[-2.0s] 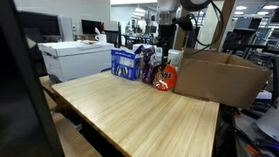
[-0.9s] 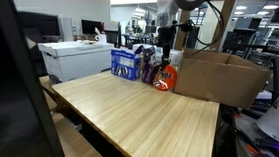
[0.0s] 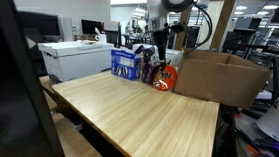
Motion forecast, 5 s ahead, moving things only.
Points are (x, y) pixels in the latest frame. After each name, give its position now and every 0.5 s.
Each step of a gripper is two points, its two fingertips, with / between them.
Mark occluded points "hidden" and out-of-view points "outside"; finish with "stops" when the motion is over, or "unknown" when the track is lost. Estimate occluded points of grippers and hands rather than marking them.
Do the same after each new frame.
orange and black instant noodle bowl: (164, 77) (164, 77) (164, 77) (164, 77) (164, 77) (164, 78) (164, 80) (166, 80) (165, 76) (166, 66) (168, 46)
gripper: (164, 61)/(163, 66) (162, 62)/(161, 67) (162, 63)/(161, 69) (162, 64)/(161, 70) (163, 67)/(162, 73) (163, 68)/(163, 74) (164, 71)/(164, 75) (164, 71)/(165, 75) (163, 67)/(164, 71) (164, 57)/(165, 60) (168, 38)/(168, 41)

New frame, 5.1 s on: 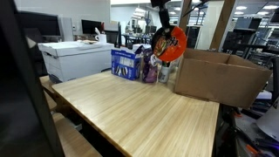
orange and black instant noodle bowl: (169, 44) (180, 32) (193, 31) (204, 37) (206, 42) (200, 47) (192, 50) (184, 53) (177, 53) stops
open brown cardboard box: (220, 77) (220, 77) (220, 77) (220, 77) (220, 77) (220, 77) (215, 79) (210, 81) (206, 83) stops
gripper: (169, 35)/(169, 38) (181, 23)/(180, 25) (197, 22)/(194, 24) (208, 27)/(205, 31) (211, 32)/(208, 37) (203, 36)/(201, 41) (194, 42)/(191, 47) (188, 45)/(185, 49) (181, 47)/(178, 49) (179, 48)/(176, 49) (182, 48)/(178, 48)

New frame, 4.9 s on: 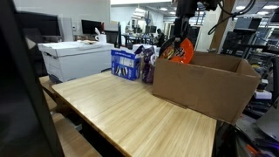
orange and black instant noodle bowl: (177, 52) (181, 52) (184, 51) (185, 51) (187, 51) (189, 50) (191, 46) (193, 42) (195, 41) (197, 46) (198, 50)
gripper: (181, 48)/(178, 48) (187, 49)/(183, 48) (191, 51)/(187, 49) (193, 51)/(189, 49) (193, 51)/(190, 48) (197, 50)/(193, 46) (200, 48)/(197, 44) (202, 42)/(198, 37) (205, 42)/(199, 37) (208, 46)/(202, 42) (209, 50)/(202, 47)

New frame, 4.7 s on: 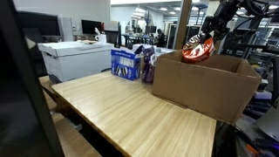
orange and black instant noodle bowl: (198, 48) (198, 52) (197, 56) (196, 62) (191, 71) stops
gripper: (209, 47)/(202, 44) (209, 52)/(201, 49) (208, 53)/(200, 50) (211, 56)/(200, 53) (218, 56)/(203, 55) (219, 48)/(203, 49) (214, 40)/(201, 45) (206, 40)/(197, 48) (194, 46)/(189, 55) (184, 51)/(180, 60) (183, 51)/(181, 60)

